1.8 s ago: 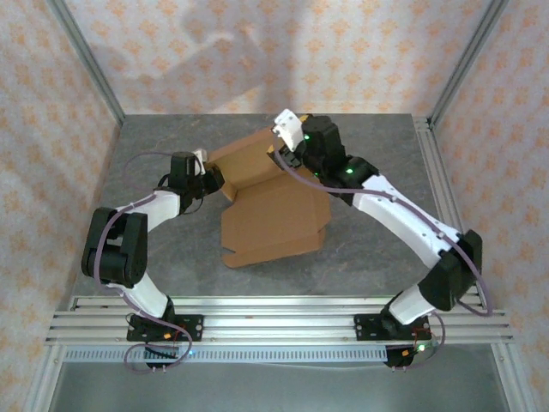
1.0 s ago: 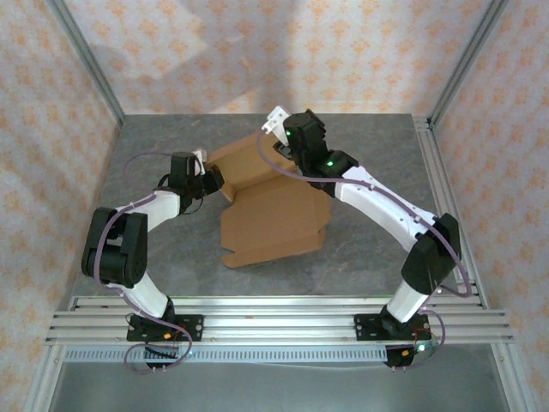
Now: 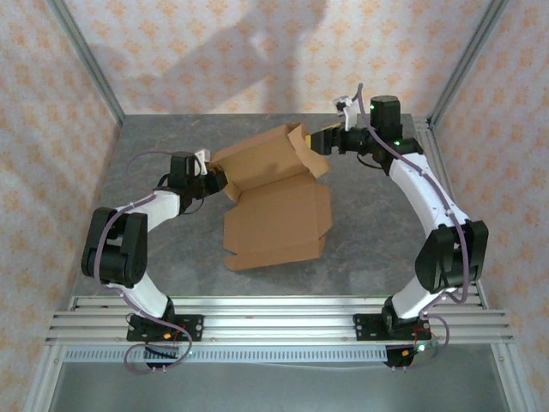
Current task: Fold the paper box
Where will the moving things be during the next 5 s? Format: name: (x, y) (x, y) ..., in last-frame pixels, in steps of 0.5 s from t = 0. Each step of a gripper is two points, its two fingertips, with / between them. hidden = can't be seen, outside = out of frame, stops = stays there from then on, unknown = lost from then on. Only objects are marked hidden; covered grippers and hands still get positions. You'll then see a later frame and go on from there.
robot's right gripper: (306, 139)/(320, 133) (293, 159)/(302, 150) (285, 162)/(296, 151) (285, 150)/(292, 143) (286, 139)/(290, 136) (289, 138)/(291, 136) (285, 139)/(292, 133) (285, 138)/(291, 133) (286, 139)/(296, 131) (294, 137)/(296, 135) (294, 134)/(295, 134)

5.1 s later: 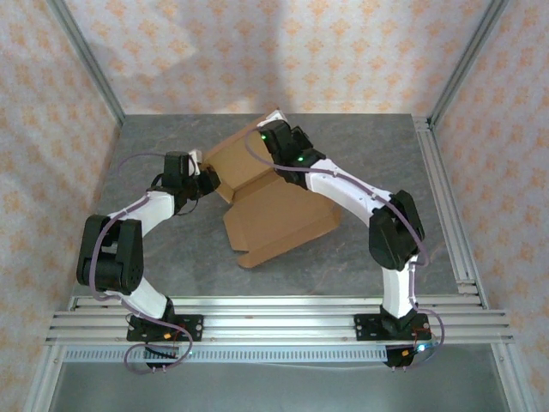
brown cardboard box: (273, 188) (274, 188) (274, 192) (274, 184) (272, 182) (271, 181) (271, 182) (281, 197) (290, 212) (300, 223) (307, 232)
robot's left gripper: (218, 179)/(219, 179) (219, 178)/(220, 178) (221, 177)/(222, 177) (220, 172)/(221, 172) (219, 174)/(219, 174) (219, 176)/(220, 175) (214, 180)/(225, 172) (195, 171)/(213, 161) (192, 180)/(211, 170) (209, 168)/(228, 161) (246, 174)/(265, 176)
robot's right gripper: (294, 135)/(295, 134) (278, 144)/(296, 132) (282, 137)/(311, 123) (280, 143)/(310, 128) (288, 130)/(313, 117) (292, 126)/(292, 126) (293, 127)/(293, 126) (313, 120)/(313, 120) (306, 166)/(317, 157) (301, 149)/(323, 136) (307, 155)/(330, 146)

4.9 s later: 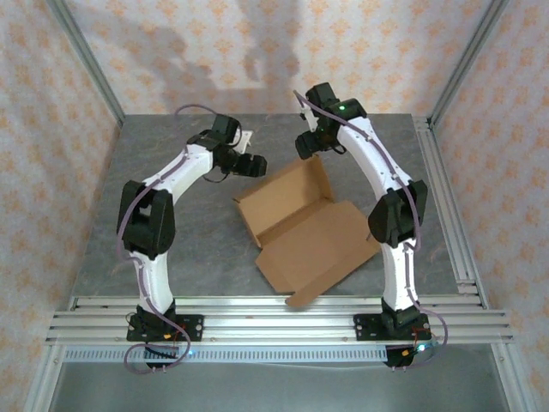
brown cardboard box: (305, 230) (310, 236) (311, 239) (311, 233) (316, 205) (322, 176) (325, 154) (318, 147) (314, 145) (311, 145) (305, 149)
robot's left gripper: (242, 168)/(262, 170) (243, 180)/(263, 182) (233, 164)/(255, 165) (208, 160)/(232, 157) (208, 164)/(232, 161) (199, 177)/(224, 173) (191, 186)/(216, 178) (184, 191)/(207, 179) (200, 187)/(223, 176) (234, 158)/(255, 157) (251, 172)/(261, 173)
robot's right gripper: (305, 152)/(328, 142) (319, 156)/(344, 151) (329, 177)/(350, 178) (288, 172)/(304, 173) (262, 163)/(278, 162) (259, 183)/(267, 180) (264, 176)/(266, 174) (276, 185)/(276, 184) (276, 204)/(282, 185) (287, 179)/(307, 165) (306, 169)/(329, 162)

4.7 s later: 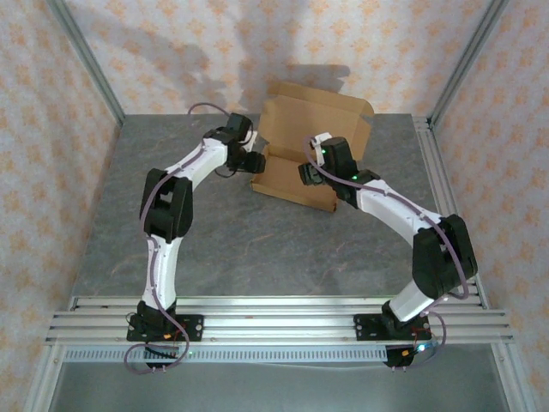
brown cardboard box: (310, 145) (301, 153) (292, 160) (284, 167) stops
robot's left gripper: (245, 167)/(260, 168) (250, 183)/(254, 184) (235, 196)/(236, 196) (230, 204)/(232, 204) (231, 205)/(233, 205) (233, 206)/(234, 206) (233, 206)/(235, 206) (233, 206)/(235, 206) (233, 206)/(235, 206) (234, 206)/(235, 206) (229, 203)/(242, 204)
robot's right gripper: (305, 168)/(327, 160) (309, 166)/(332, 160) (321, 150)/(345, 146) (338, 139)/(359, 134) (334, 145)/(350, 137) (334, 139)/(344, 133) (337, 146)/(341, 143) (337, 148)/(343, 144) (338, 146)/(342, 144) (341, 142)/(341, 142) (341, 141)/(341, 141)

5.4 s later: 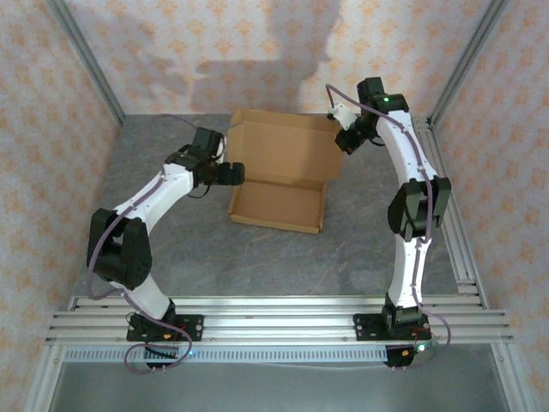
brown cardboard box: (283, 171) (283, 175) (282, 175) (282, 175) (280, 167) (285, 166) (288, 170) (289, 178) (289, 185) (291, 189) (292, 192)
robot's left gripper: (211, 174)/(238, 175) (211, 129)/(233, 135) (225, 131)/(235, 141) (232, 139)/(232, 140) (231, 138)/(231, 138) (240, 140)/(240, 140) (242, 146)/(242, 146) (244, 155)/(245, 156) (245, 164)/(245, 164) (243, 171)/(244, 171) (246, 173)/(246, 173)
robot's right gripper: (339, 145)/(339, 145) (340, 149)/(340, 149) (339, 149)/(339, 149) (339, 149)/(339, 149) (334, 142)/(334, 142) (330, 143)/(330, 143) (331, 147)/(331, 147) (333, 159)/(333, 159) (334, 169)/(334, 169) (333, 175)/(334, 175) (320, 176)/(344, 173)

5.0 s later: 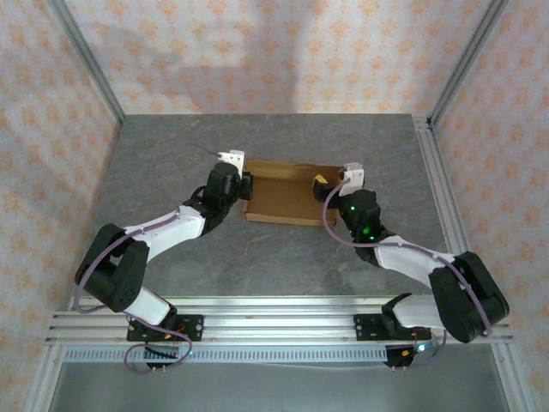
robot's left gripper: (246, 173)/(246, 173) (246, 173)/(246, 173) (244, 175)/(245, 175) (228, 190)/(254, 194) (213, 192)/(242, 194) (226, 185)/(248, 181) (240, 195)/(244, 194) (243, 194)/(243, 193) stops
robot's right gripper: (320, 176)/(344, 173) (332, 162)/(362, 161) (327, 151)/(354, 156) (330, 168)/(354, 177) (326, 183)/(348, 191) (325, 191)/(339, 196) (323, 190)/(333, 193) (323, 184)/(340, 192) (327, 182)/(348, 191) (329, 182)/(345, 197) (326, 176)/(334, 188)

